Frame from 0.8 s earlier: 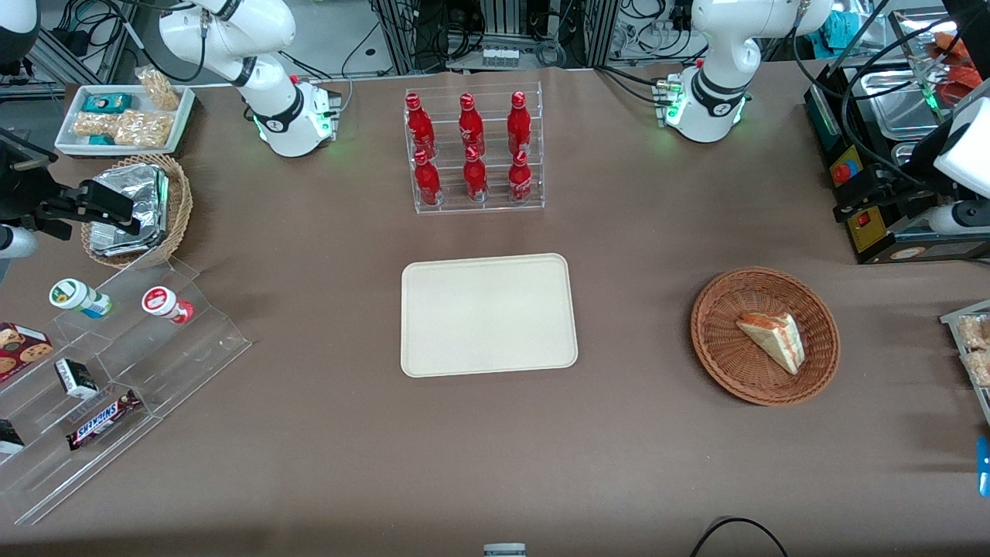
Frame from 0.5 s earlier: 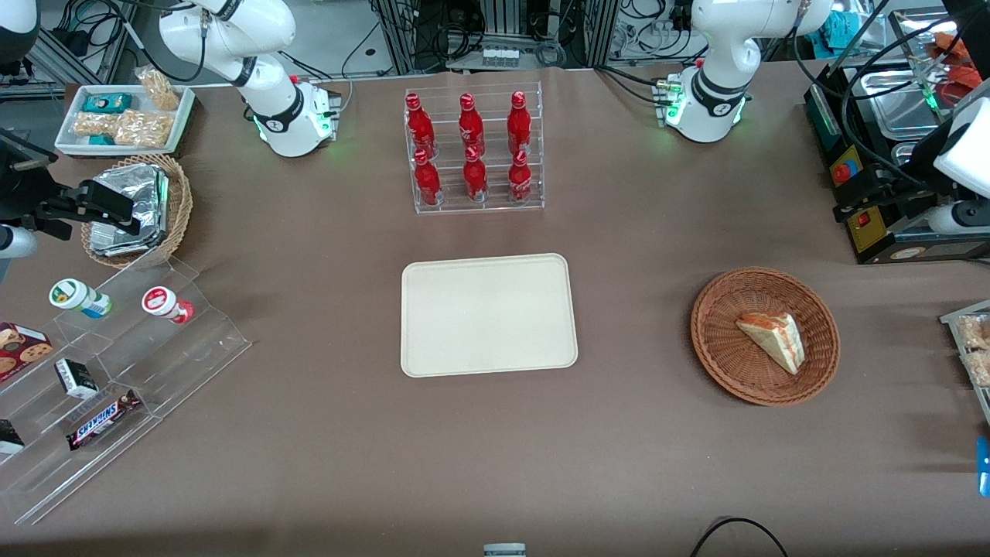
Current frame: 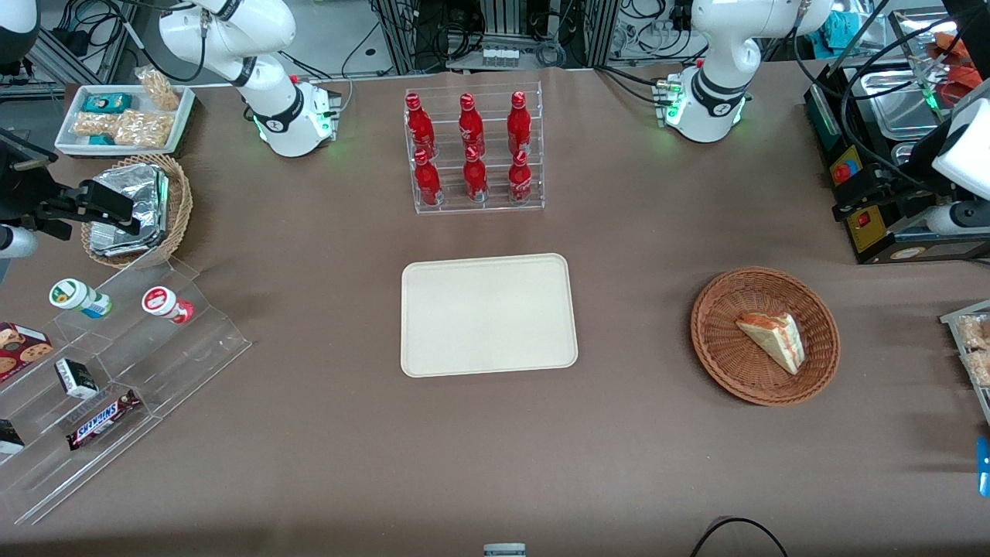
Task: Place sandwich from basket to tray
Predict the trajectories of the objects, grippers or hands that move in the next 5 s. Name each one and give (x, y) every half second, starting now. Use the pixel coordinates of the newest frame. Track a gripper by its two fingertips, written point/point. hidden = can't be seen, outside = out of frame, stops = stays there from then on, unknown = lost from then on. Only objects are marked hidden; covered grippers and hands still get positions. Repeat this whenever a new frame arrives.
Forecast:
triangular sandwich: (775, 339) (775, 339) (775, 339) (775, 339) (775, 339) (775, 339) (760, 334) (727, 324) (634, 325) (539, 324) (496, 316)
gripper: (837, 216)/(902, 212) (825, 220)/(886, 215) (787, 282)/(840, 278) (769, 315)/(816, 309) (769, 341)/(799, 313) (760, 347)/(783, 318) (765, 338)/(774, 328) (751, 314)/(757, 310) (628, 309)/(635, 308) (530, 309)/(536, 307) (478, 295)/(484, 293)

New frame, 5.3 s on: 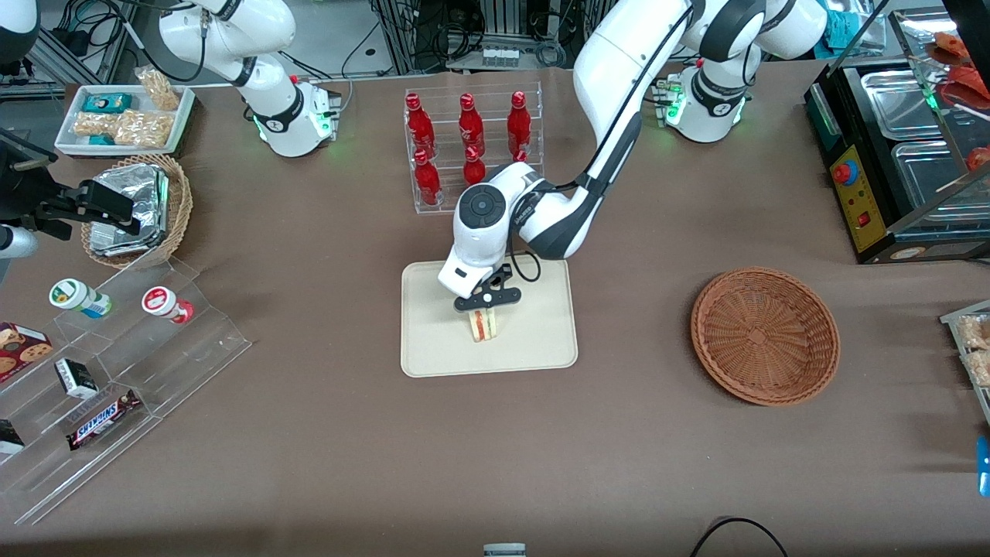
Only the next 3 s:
gripper: (474, 292)/(482, 291) (460, 296)/(495, 290) (509, 285)/(554, 275) (617, 287)/(666, 284) (707, 251)/(761, 252) (772, 224)/(831, 227) (809, 221)/(873, 221)

